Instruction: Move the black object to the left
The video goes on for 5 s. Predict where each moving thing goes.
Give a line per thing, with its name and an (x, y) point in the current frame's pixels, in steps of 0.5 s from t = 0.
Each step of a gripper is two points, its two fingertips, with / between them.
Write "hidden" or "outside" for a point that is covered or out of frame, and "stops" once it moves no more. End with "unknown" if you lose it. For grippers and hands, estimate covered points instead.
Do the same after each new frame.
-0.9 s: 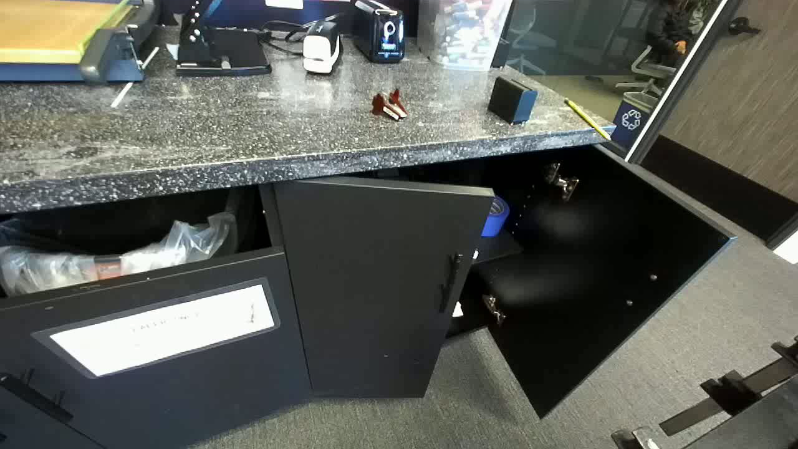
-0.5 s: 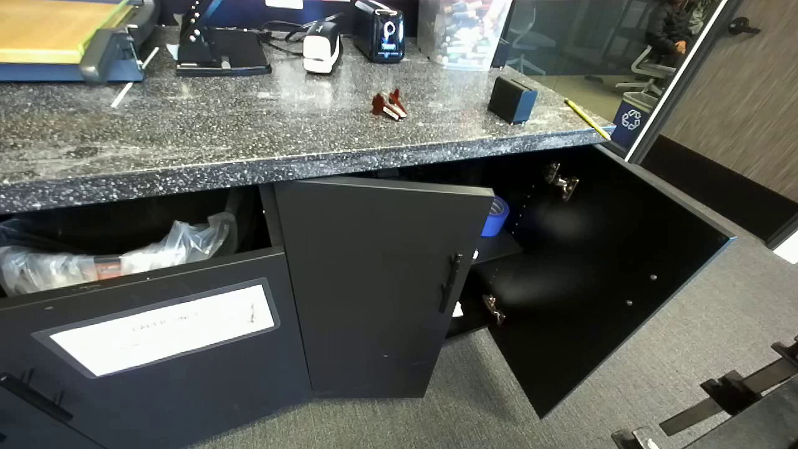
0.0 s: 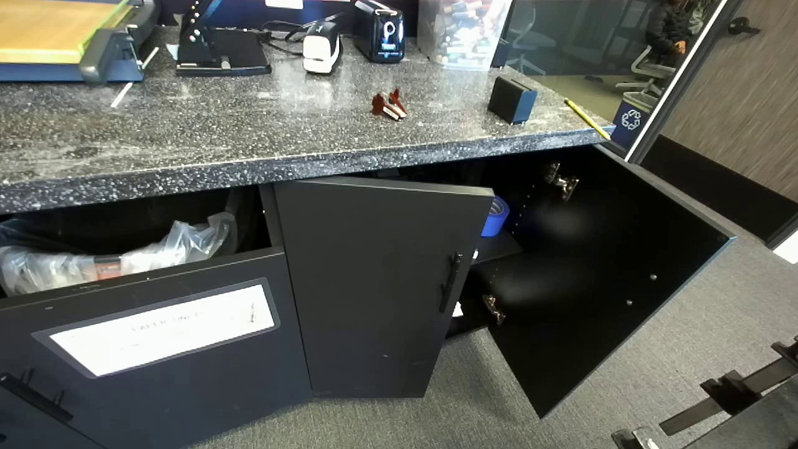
black rectangular box: (512, 100) (512, 100) (512, 100) (512, 100) (513, 100) (512, 95) (488, 78) (444, 69) (410, 87) (377, 106) (357, 117)
robot gripper: outside (668, 74)/(719, 82) (584, 83)/(633, 89) (520, 81)/(568, 86) (500, 88)/(544, 97) (503, 82)/(532, 93) (482, 61)/(502, 70) (436, 51)/(462, 59) (397, 69)/(435, 75) (359, 88)/(408, 91) (335, 99)/(391, 101)

